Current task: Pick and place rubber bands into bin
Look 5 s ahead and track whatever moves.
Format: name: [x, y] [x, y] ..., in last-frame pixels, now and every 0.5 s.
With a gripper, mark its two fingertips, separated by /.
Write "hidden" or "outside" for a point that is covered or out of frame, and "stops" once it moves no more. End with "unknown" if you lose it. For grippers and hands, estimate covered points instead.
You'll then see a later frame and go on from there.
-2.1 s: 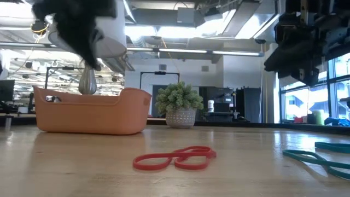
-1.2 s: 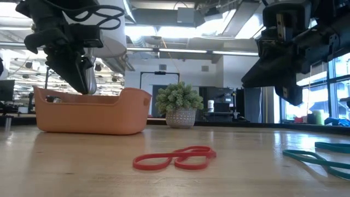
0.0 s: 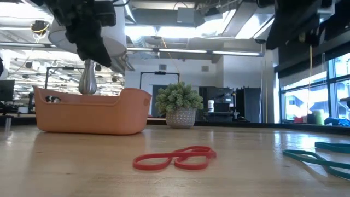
teal rubber band: [320, 163] [320, 163] [320, 163] [320, 163] [280, 101] [229, 30] hidden [191, 19] [189, 28] [153, 50] [108, 74]
robot's left gripper: [110, 66]/[109, 63] [95, 33]/[95, 33] [84, 29]/[84, 29] [77, 27]/[76, 27] [86, 22]/[81, 17] [130, 8]/outside outside [204, 6]/outside [206, 6]/[206, 6] [170, 19]/[170, 19] [109, 65]/[109, 65]
robot's right gripper: [270, 50]/[270, 50] [303, 80]/[303, 80] [302, 146]/[313, 145] [309, 161]/[310, 160] [257, 74]/[257, 74] [229, 22]/[229, 22] [204, 4]/[204, 4] outside outside [208, 6]/[209, 11] [213, 47]/[216, 51]

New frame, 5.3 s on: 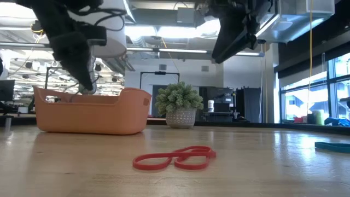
robot's left gripper: [92, 89]/[92, 89] [86, 93]/[86, 93] [111, 58]/[112, 57] [111, 17]/[111, 17] [97, 3]/[97, 3] [76, 19]/[76, 19] [73, 15]/[73, 15] [73, 15]/[73, 15] [77, 18]/[77, 18] stops
robot's right gripper: [213, 59]/[216, 63] [211, 57]/[214, 62] [217, 58]/[220, 63] [261, 62]/[263, 64] [345, 44]/[345, 44] outside outside outside outside outside outside

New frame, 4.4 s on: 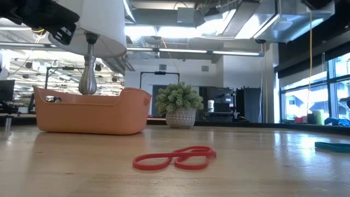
red rubber band: [176, 158] [176, 158] [176, 158] [176, 158] [176, 158] [176, 158] [176, 158] [176, 158] [177, 158] [180, 154] [179, 118]
green rubber band: [309, 19] hidden [164, 39] [116, 72] hidden hidden hidden hidden hidden hidden hidden
robot's left gripper: [77, 18]/[77, 18] [79, 18]/[79, 18] [76, 20]/[76, 20] [74, 19]/[74, 19] [76, 21]/[76, 21] [84, 20]/[84, 19] [129, 17]/[129, 17] [155, 44]/[154, 41] [185, 118]/[181, 119] [189, 154]/[188, 156] [196, 91]/[196, 91]
robot's right gripper: outside outside outside [116, 72]/[116, 72] [115, 95]/[121, 97] [138, 56]/[142, 59] [230, 49]/[230, 50] [292, 65]/[292, 66] [303, 64]/[302, 65] stops

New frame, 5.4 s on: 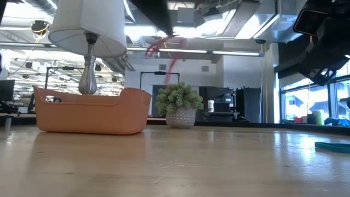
red rubber band: [166, 56] [117, 68] [91, 98] hidden hidden hidden hidden hidden hidden hidden hidden
robot's left gripper: [173, 37]/[172, 37] [116, 56]/[116, 56] [92, 95]/[92, 95] [97, 98]/[94, 99] [116, 53]/[114, 50] [128, 10]/[128, 10] [130, 8]/[130, 8] [121, 25]/[121, 25] [99, 32]/[99, 32] [84, 44]/[84, 44] [82, 43]/[82, 42]
robot's right gripper: [303, 66]/[302, 67] [284, 62]/[284, 64] [258, 48]/[258, 50] [252, 65]/[253, 66] [253, 67]/[253, 68] [290, 54]/[290, 54] outside outside outside [322, 51]/[322, 52] [156, 29]/[156, 29]

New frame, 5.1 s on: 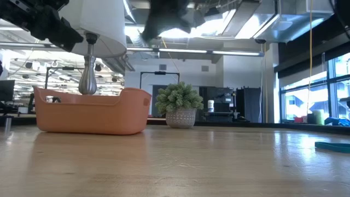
teal rubber band: [334, 147] [334, 147] [334, 147] [334, 147] [334, 147] [334, 147] [334, 146] [335, 143] [336, 139] [319, 115] [270, 62]
dark green rubber band: [142, 45] [111, 95] hidden hidden hidden hidden hidden hidden hidden hidden hidden
robot's left gripper: [82, 40]/[82, 40] [82, 39]/[82, 39] [81, 39]/[81, 39] [81, 39]/[81, 39] [83, 39]/[83, 39] [94, 27]/[94, 27] [96, 39]/[96, 39] [87, 45]/[87, 45] [84, 47]/[84, 47] [83, 50]/[83, 50] [83, 50]/[83, 50]
robot's right gripper: [145, 37]/[145, 37] [112, 95]/[112, 95] [111, 106]/[118, 109] [124, 57]/[133, 64] [171, 50]/[175, 55] [239, 48]/[243, 56] [257, 42]/[260, 51] [349, 78]/outside outside outside [288, 65]/[288, 65]

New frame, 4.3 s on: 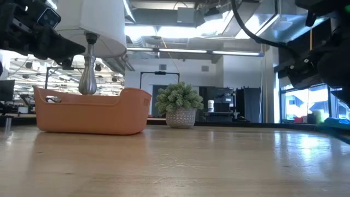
teal rubber band: [335, 133] [286, 80] [214, 43] [145, 49] [121, 72] hidden hidden hidden hidden hidden hidden
robot's left gripper: [84, 50]/[83, 50] [83, 50]/[83, 50] [84, 49]/[84, 49] [84, 43]/[84, 43] stops
robot's right gripper: outside [314, 89]/[314, 89] [212, 37]/[212, 37] [138, 38]/[138, 38] [125, 76]/[125, 76] [120, 93]/[122, 94] [133, 67]/[137, 70] [173, 21]/[173, 22] outside/[348, 9] outside outside

